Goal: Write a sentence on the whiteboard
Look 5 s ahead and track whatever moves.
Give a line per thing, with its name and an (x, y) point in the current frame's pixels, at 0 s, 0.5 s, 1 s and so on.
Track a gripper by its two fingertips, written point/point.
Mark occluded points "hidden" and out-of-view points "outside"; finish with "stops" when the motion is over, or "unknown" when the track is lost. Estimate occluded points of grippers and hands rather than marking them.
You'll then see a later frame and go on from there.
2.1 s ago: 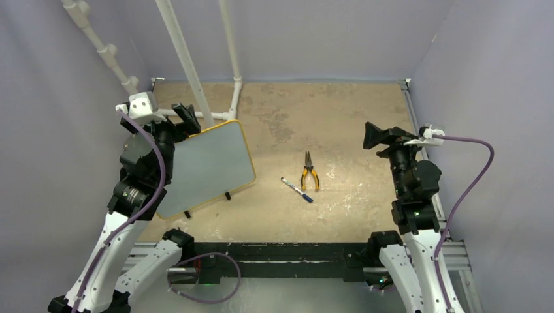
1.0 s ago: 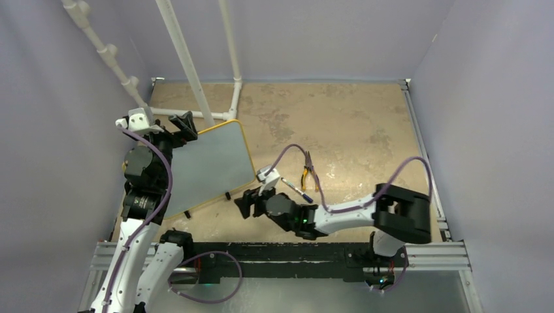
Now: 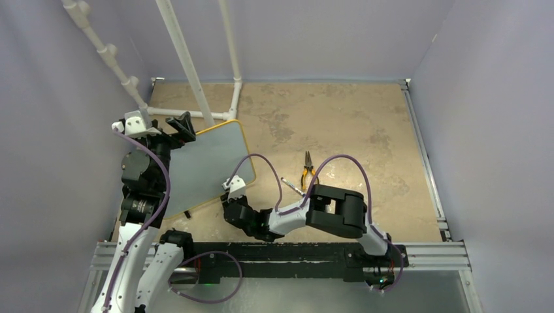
yellow-framed whiteboard: (200, 169) (200, 168) (200, 168) (200, 168) (201, 167) (209, 166) (230, 158) (241, 152) (246, 149) stops
robot's left gripper: (157, 118)/(187, 112) (162, 117)/(191, 111) (169, 112)/(198, 108) (156, 120)/(187, 113) (156, 120)/(187, 114) (158, 119)/(189, 113) (169, 117)/(199, 114) (175, 122)/(204, 120) (173, 125)/(203, 123) (170, 127)/(200, 124) (168, 128)/(198, 125)
robot's right gripper: (223, 203)/(229, 200) (237, 196)/(237, 196) (248, 196)/(250, 195) (222, 199)/(233, 194) (221, 193)/(227, 191) (238, 191)/(241, 189) (264, 178)/(267, 177) (269, 173)/(272, 172) (274, 167)/(285, 164) (276, 176)/(289, 171) (280, 184)/(291, 179)

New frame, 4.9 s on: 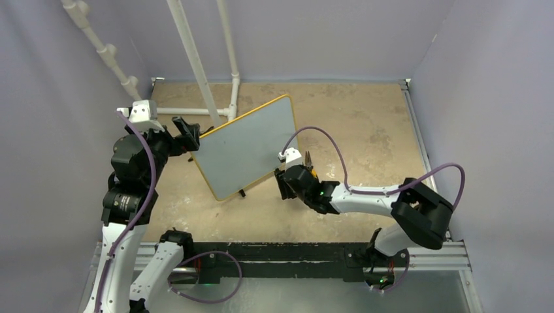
white marker pen: hidden hidden (295, 185) (299, 161) (310, 143) (306, 149) (294, 180) (297, 192) (298, 199) (299, 200) (308, 185)
blue marker cap: hidden hidden (301, 202) (303, 182) (307, 166) (306, 168) hidden hidden hidden hidden hidden
robot's left gripper: (167, 127)/(197, 124) (172, 128)/(202, 127) (202, 119)/(228, 125) (254, 133)/(271, 145) (303, 163)/(313, 178) (311, 168)/(312, 169) (288, 194)/(289, 196) (285, 209)/(286, 211) (285, 214)/(285, 216) (285, 215)/(285, 217) (280, 217)/(281, 219)
robot's right gripper: (280, 185)/(291, 180) (285, 183)/(293, 180) (290, 181)/(290, 181) (298, 149)/(298, 149) (310, 133)/(310, 133) (307, 137)/(309, 137) (297, 163)/(315, 152) (292, 192)/(304, 179) (289, 199)/(293, 193) (291, 197)/(292, 196) (306, 176)/(306, 175)

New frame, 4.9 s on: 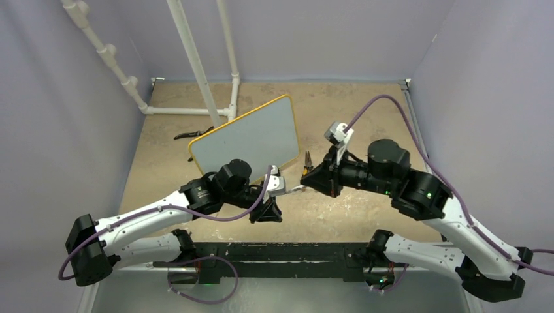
white marker pen: (306, 186) (323, 177) (321, 170) (326, 168) (330, 167) (320, 163) (287, 163) (250, 163) (228, 162) (220, 159) (217, 159)
robot's left gripper: (282, 216)/(282, 218) (278, 201)/(279, 203) (282, 196)/(284, 197) (283, 196)/(291, 202) (287, 172)/(302, 184) (252, 119)/(272, 130) (193, 107)/(217, 111) (174, 134)/(193, 132) (184, 135)/(197, 134) (187, 134)/(198, 133) (190, 134)/(199, 133)
robot's right gripper: (302, 179)/(302, 178) (318, 170)/(319, 169) (317, 164)/(318, 164) (324, 161)/(325, 160) (329, 160)/(330, 160) (321, 157)/(322, 156) (300, 151)/(301, 151) (248, 163)/(249, 163) (224, 155)/(225, 154) (217, 153)/(218, 152) (213, 151)/(214, 151)

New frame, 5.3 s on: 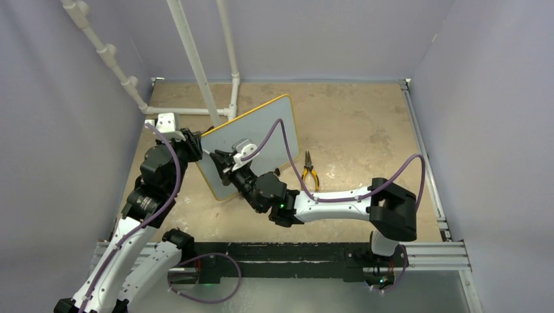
white marker pen: (216, 158) (217, 159) (218, 161) (223, 164) (230, 163) (229, 159) stops
robot's right gripper: (212, 152)/(213, 151) (213, 151)/(214, 150) (216, 157)/(217, 157) (221, 159)/(222, 158) (228, 154)/(229, 153) stops

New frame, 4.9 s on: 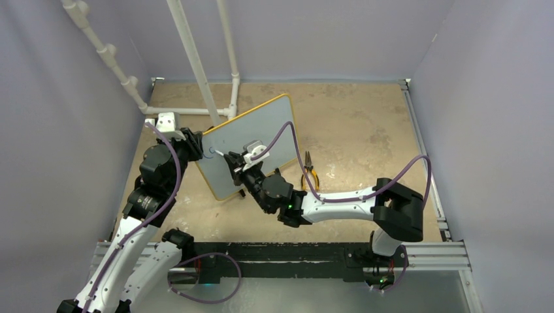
robot's right gripper: (226, 152)/(228, 152) (225, 148)/(226, 147) (224, 148)/(225, 147) (227, 148)/(228, 147) (230, 154)/(231, 154) (232, 156)/(233, 155) (230, 148)/(231, 148) (235, 148)/(236, 148) stops

